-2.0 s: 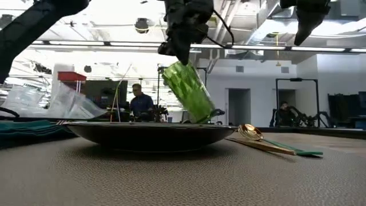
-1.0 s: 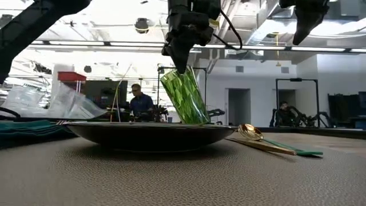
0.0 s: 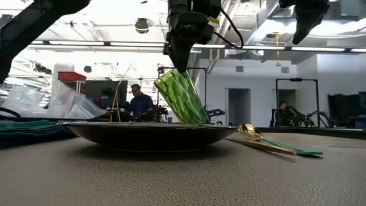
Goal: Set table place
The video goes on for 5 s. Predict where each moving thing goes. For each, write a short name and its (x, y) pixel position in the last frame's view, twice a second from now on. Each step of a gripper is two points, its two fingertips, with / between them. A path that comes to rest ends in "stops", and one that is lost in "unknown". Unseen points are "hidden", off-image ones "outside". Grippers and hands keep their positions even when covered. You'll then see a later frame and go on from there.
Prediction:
green faceted glass: (183, 101) (184, 100) (175, 114) (166, 116) (166, 116) (165, 116) (171, 115) (174, 111) (162, 101) (149, 91) (152, 91)
left gripper: (182, 73)/(181, 72) (184, 66)/(186, 65) (186, 68)/(187, 69) (148, 21)/(150, 26) (142, 61)/(145, 59) (125, 85)/(136, 77) (142, 95)/(153, 90) (160, 90)/(166, 90) (157, 80)/(160, 79) (154, 69)/(154, 68) (158, 69)/(157, 68)
right gripper: (293, 43)/(296, 44) (289, 42)/(292, 43) (289, 42)/(291, 43) (260, 49)/(262, 50) (264, 39)/(266, 41) (265, 37)/(268, 38) (266, 37)/(269, 39) (269, 38)/(271, 39) (270, 39)/(272, 40) stops

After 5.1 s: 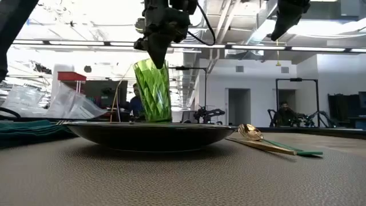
green faceted glass: (154, 91) (142, 97) (150, 96) (150, 100) (152, 100) (153, 100) (162, 100) (171, 100) (184, 100) (211, 100) (222, 100)
left gripper: (160, 69)/(158, 68) (149, 78)/(149, 77) (157, 75)/(157, 74) (156, 75)/(158, 73) (157, 61)/(162, 60) (151, 32)/(153, 34) (154, 54)/(157, 54) (158, 75)/(161, 75) (167, 92)/(170, 91) (198, 87)/(200, 86) (214, 84)/(216, 83)

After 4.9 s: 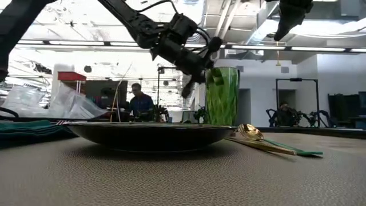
left gripper: (220, 85)/(221, 84) (191, 82)/(193, 81) (158, 77)/(159, 76) (125, 73)/(125, 71) (103, 71)/(103, 69) (101, 80)/(101, 77) stops
right gripper: (274, 40)/(277, 41) (275, 41)/(277, 42) (280, 47)/(282, 47) (285, 53)/(286, 51) (290, 59)/(290, 57) stops

